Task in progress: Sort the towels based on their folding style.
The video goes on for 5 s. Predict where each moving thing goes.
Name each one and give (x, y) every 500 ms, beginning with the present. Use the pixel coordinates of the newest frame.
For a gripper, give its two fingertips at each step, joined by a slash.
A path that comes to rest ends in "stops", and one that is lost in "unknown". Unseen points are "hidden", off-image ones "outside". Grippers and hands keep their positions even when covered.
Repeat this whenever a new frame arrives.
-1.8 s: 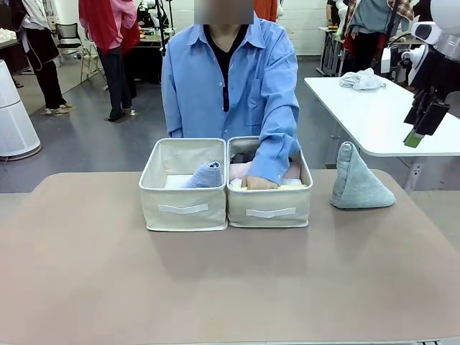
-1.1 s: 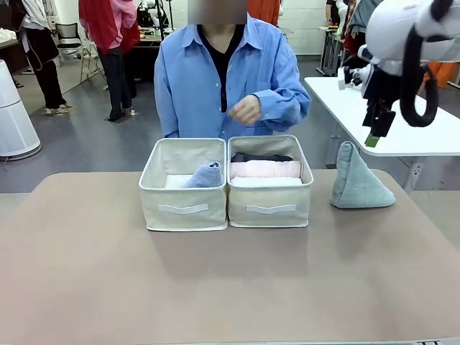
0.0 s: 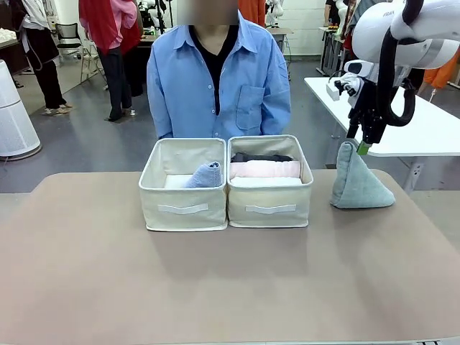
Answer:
teal triangle-folded towel: (359, 181) (359, 181) (359, 181) (359, 182) (358, 179) (375, 156) (396, 127) (389, 123) (352, 120) (277, 114) (214, 111)
robot's right gripper: (351, 140)/(360, 155) (346, 147)/(356, 163) (342, 157)/(349, 169) (344, 163)/(346, 166) (344, 162)/(346, 165) (357, 136)/(358, 139) (382, 89)/(383, 93) (379, 92)/(380, 96) (309, 81)/(310, 84) (215, 83)/(215, 86) (201, 79)/(200, 83)

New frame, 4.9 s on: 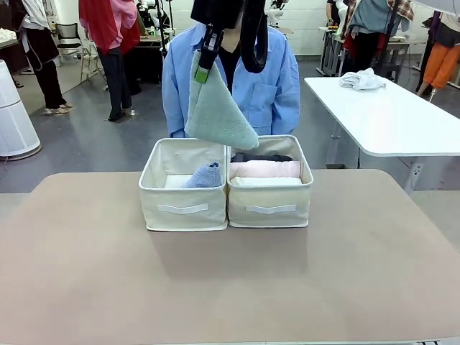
teal triangle-folded towel: (216, 110) (204, 117) (191, 124) (188, 135) (184, 145) (181, 156) (180, 163) (179, 170) (179, 176) (179, 180) (180, 181)
robot's right gripper: (201, 79)/(200, 82) (202, 81)/(201, 84) (176, 94)/(175, 97) (166, 88)/(165, 92) (164, 108)/(163, 111) (166, 129)/(165, 132) (164, 141)/(163, 144) (161, 149)/(160, 152) (161, 154)/(160, 156) (161, 160)/(160, 163) (163, 165)/(162, 167)

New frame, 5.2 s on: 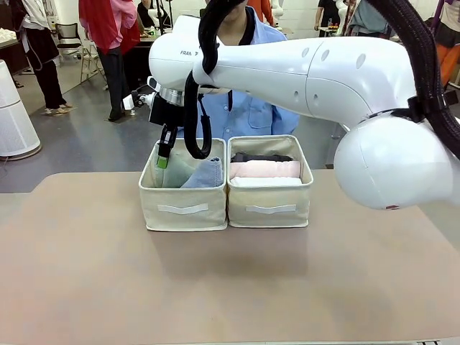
robot's right gripper: (164, 160)/(160, 170) (163, 160)/(159, 170) (164, 156)/(158, 170) (163, 146)/(158, 160) (162, 142)/(156, 157) (161, 124)/(155, 140) (166, 123)/(160, 139) (204, 118)/(197, 133) (280, 130)/(270, 145) (320, 134)/(308, 149) (320, 134)/(308, 149)

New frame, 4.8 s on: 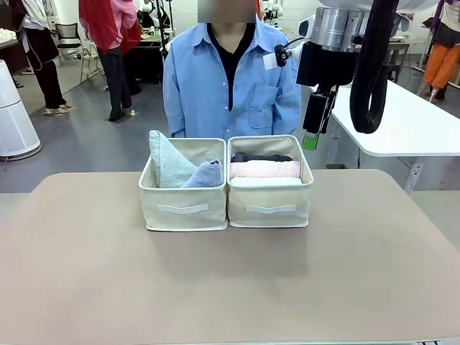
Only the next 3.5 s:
robot's right gripper: (319, 134)/(308, 149) (320, 134)/(309, 149) (366, 123)/(379, 138) (444, 104)/outside outside stops

